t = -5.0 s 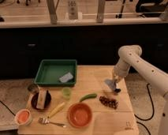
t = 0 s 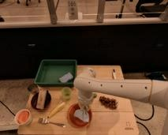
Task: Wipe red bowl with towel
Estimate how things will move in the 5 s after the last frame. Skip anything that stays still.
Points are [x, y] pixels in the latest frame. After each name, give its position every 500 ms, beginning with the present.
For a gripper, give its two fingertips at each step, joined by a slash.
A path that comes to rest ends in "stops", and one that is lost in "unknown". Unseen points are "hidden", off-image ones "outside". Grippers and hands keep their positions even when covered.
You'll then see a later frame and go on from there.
light blue towel: [82, 115] [82, 115] [82, 114] [82, 113] [83, 112] [82, 111] [79, 114] [81, 116] [83, 116] [82, 117] [81, 118]
robot's right gripper: [85, 111]/[84, 111] [84, 111]/[83, 111] [84, 110]/[83, 110] [85, 110]/[84, 109] [86, 108]/[85, 108] [84, 105]/[83, 105] [79, 109]/[78, 109] [84, 113]/[83, 113] [86, 107]/[85, 107] [80, 108]/[78, 108] [83, 114]/[82, 114]

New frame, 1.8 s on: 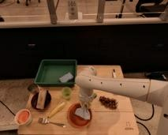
light blue towel: [83, 113] [83, 110] [81, 113] [79, 116] [83, 116] [83, 117] [82, 118] [85, 117] [84, 112] [84, 111] [85, 112]
robot's right gripper: [86, 109]/[85, 109] [86, 106]/[85, 106] [80, 107]/[78, 107] [81, 113]/[80, 113] [86, 110]/[85, 110] [82, 107]/[81, 107] [80, 112]/[79, 113] [88, 113]/[87, 113] [87, 107]/[85, 107] [82, 111]/[81, 111] [88, 114]/[86, 114]

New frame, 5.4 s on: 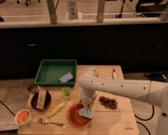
light blue towel: [86, 112] [84, 115] [82, 119] [85, 114] [85, 111] stops
robot's right gripper: [88, 108]/[87, 108] [80, 109]/[79, 109] [83, 115]/[82, 115] [87, 107]/[85, 108] stops

